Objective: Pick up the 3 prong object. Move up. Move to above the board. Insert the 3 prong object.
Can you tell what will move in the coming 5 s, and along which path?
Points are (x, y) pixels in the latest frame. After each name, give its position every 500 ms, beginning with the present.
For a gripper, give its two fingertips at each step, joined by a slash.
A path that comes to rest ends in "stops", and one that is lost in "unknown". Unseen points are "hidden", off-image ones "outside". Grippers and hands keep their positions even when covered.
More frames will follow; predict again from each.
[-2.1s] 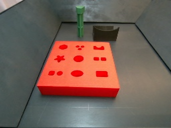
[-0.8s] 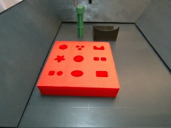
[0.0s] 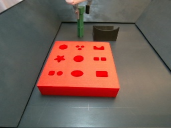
green three-prong peg: (80, 21) (81, 21) (81, 22) (81, 20) (81, 13) (90, 2) (93, 1) (91, 1) (86, 1) (83, 1) (84, 1)
gripper: (87, 14)/(79, 19) (85, 16)/(81, 18) (86, 16)/(82, 18) (85, 16)/(81, 18) (85, 7)/(81, 8) outside outside outside outside outside outside

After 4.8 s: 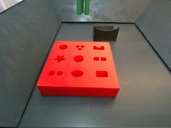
green three-prong peg: (83, 1) (86, 2) (88, 3) (89, 8) (88, 15) (87, 20) (86, 20) (86, 20) (85, 21) (84, 23) (84, 24)
gripper: outside outside outside outside (95, 7)/(84, 5) (94, 15)/(85, 12) (90, 18)/(84, 14) (88, 17)/(84, 13) (88, 17)/(84, 13) (86, 20)/(82, 16) (85, 22)/(82, 17)

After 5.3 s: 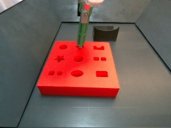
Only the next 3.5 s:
green three-prong peg: (83, 25) (83, 26) (84, 26) (83, 26) (83, 27) (82, 29) (82, 33) (81, 36)
gripper: (85, 22)/(82, 18) (85, 23)/(82, 18) (85, 23)/(83, 18) (84, 24)/(82, 19) (83, 24)/(81, 20) (83, 27)/(81, 22) (82, 32)/(80, 27) (80, 34)/(79, 29)

